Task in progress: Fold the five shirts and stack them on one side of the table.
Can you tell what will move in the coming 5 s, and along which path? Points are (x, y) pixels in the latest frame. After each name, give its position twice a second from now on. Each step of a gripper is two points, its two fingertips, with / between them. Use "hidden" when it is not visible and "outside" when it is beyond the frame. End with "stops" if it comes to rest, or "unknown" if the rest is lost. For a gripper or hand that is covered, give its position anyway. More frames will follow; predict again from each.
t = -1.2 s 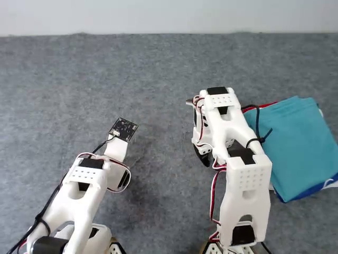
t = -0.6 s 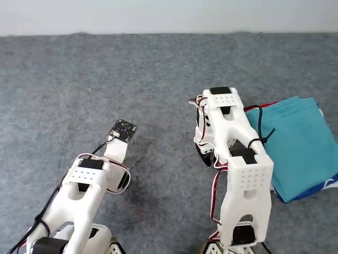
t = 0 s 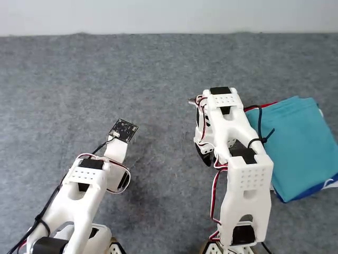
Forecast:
right gripper: (210, 166)/(221, 160) (210, 166)/(221, 160) (210, 166)/(221, 160) (210, 166)/(221, 160) (210, 166)/(221, 160) (210, 166)/(221, 160) (210, 166)/(221, 160) (210, 166)/(221, 160) (210, 166)/(221, 160) (210, 166)/(222, 160) (220, 171)/(231, 166)

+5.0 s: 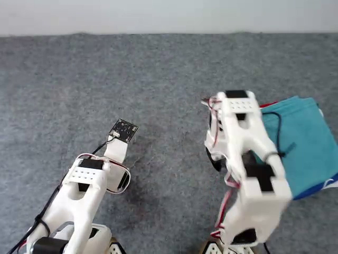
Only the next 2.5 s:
left gripper: (112, 183)/(108, 181) (112, 183)/(108, 181) (112, 183)/(108, 181) (112, 184)/(108, 182) (112, 187)/(107, 185) (111, 190)/(107, 188)
right gripper: (220, 171)/(231, 166) (228, 180)/(238, 177) (227, 195)/(236, 192) (227, 204)/(234, 202) stops

